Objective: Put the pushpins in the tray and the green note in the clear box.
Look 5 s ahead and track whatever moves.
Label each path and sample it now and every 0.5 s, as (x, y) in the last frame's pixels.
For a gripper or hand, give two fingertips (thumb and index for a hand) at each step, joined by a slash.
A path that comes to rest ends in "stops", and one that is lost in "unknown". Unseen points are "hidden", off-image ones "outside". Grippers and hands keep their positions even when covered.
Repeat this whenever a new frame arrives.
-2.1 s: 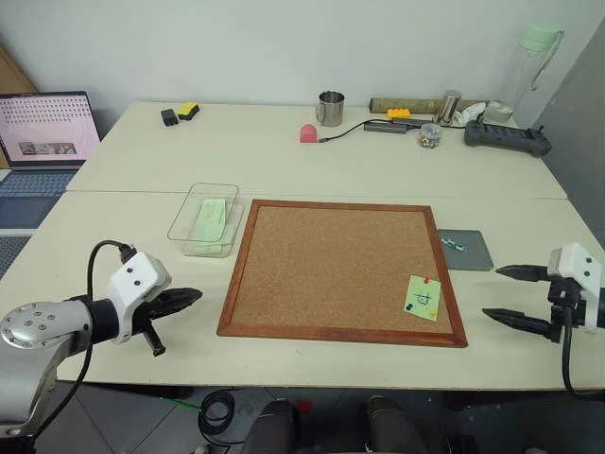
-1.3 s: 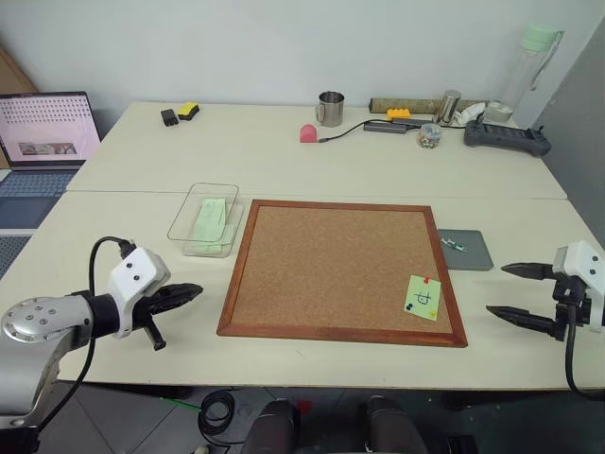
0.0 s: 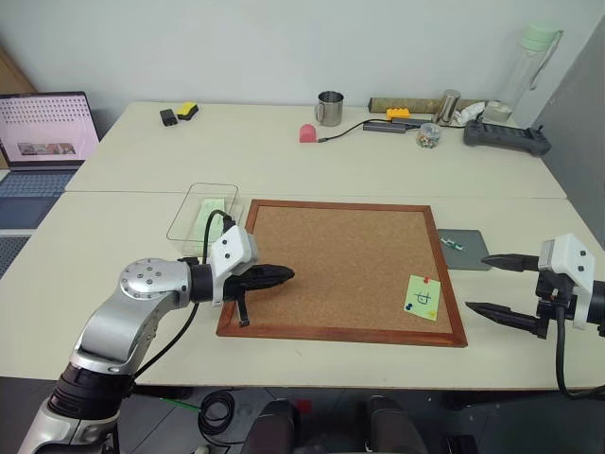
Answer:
red pushpin: (426, 280) (426, 280) (426, 280) (426, 280) (428, 279) (431, 277) hidden hidden (464, 253) stops
left gripper: (294, 272)/(294, 275) (340, 267)/(340, 270) (352, 273)/(352, 274) (354, 276)/(354, 278) stops
right gripper: (480, 260)/(465, 303) (462, 249)/(451, 292) (443, 260)/(432, 288) (429, 269)/(423, 285) (427, 273)/(424, 279) (428, 272)/(427, 275) (452, 254)/(453, 257) (467, 248)/(460, 260) (462, 260)/(448, 279) (447, 284)/(440, 295) (432, 307)/(431, 312)
hand on the left: outside outside outside (44, 220)/(40, 202) (43, 220)/(46, 203) (42, 222)/(49, 205) (47, 217)/(51, 200) (61, 201)/(67, 184) (72, 187)/(82, 172) outside outside

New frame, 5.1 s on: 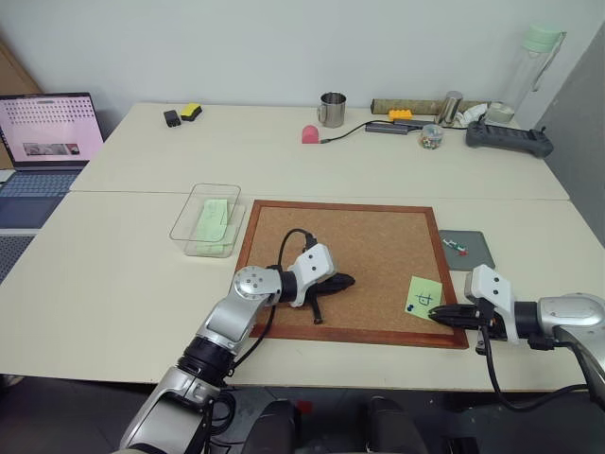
yellow pushpin: (432, 314) (430, 307) hidden hidden (460, 250) (460, 250) (460, 250) (460, 250) hidden hidden hidden
green paper note: (423, 298) (424, 298) (423, 299) (423, 299) (423, 299) (423, 299) (423, 300) (422, 289) (414, 259) (399, 241) (392, 246)
left gripper: (354, 280)/(354, 282) (354, 280)/(354, 282) (354, 281)/(354, 283) (355, 281)/(355, 283) (355, 281)/(355, 283) (354, 281)/(354, 283) (354, 281)/(354, 284) (350, 276)/(351, 280) (343, 259)/(351, 267) (352, 242)/(368, 252) (375, 244)/(382, 249)
right gripper: (429, 312)/(429, 315) (437, 282)/(437, 285) (456, 247)/(455, 250) (449, 257)/(446, 266) (421, 283)/(414, 308) (412, 295)/(406, 315) (407, 303)/(405, 311) (404, 298)/(404, 301) (397, 276)/(397, 280) (384, 264)/(383, 269) (378, 269)/(377, 273)

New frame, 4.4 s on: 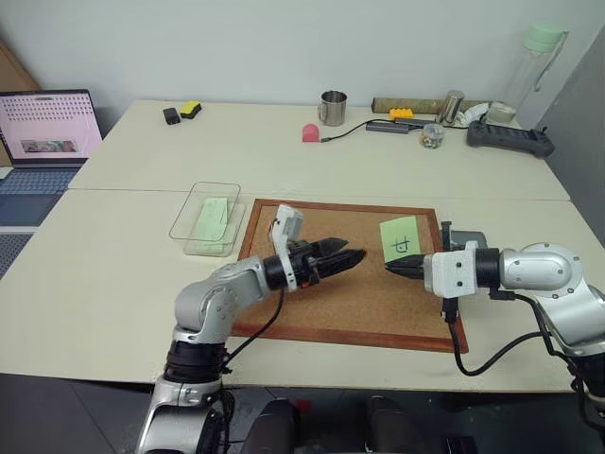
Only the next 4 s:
green paper note: (401, 240) (393, 245) (386, 247) (378, 241) (369, 230) (362, 215) (328, 203) (210, 191) (203, 223)
smartphone: hidden hidden hidden hidden hidden hidden hidden (561, 164) (596, 152)
left gripper: (348, 241)/(366, 253) (370, 243)/(379, 250) (387, 244)/(388, 246) (379, 237)/(380, 239) (370, 226)/(370, 229) (363, 210)/(364, 213) (329, 198)/(330, 201) (208, 180)/(213, 183) (189, 179)/(210, 184)
right gripper: (386, 263)/(385, 268) (379, 268)/(378, 272) (377, 268)/(376, 272) (397, 248)/(397, 252) (438, 237)/(437, 240) (475, 244)/(469, 248) (467, 225)/(445, 242) (407, 178)/(396, 215) (396, 197)/(386, 231)

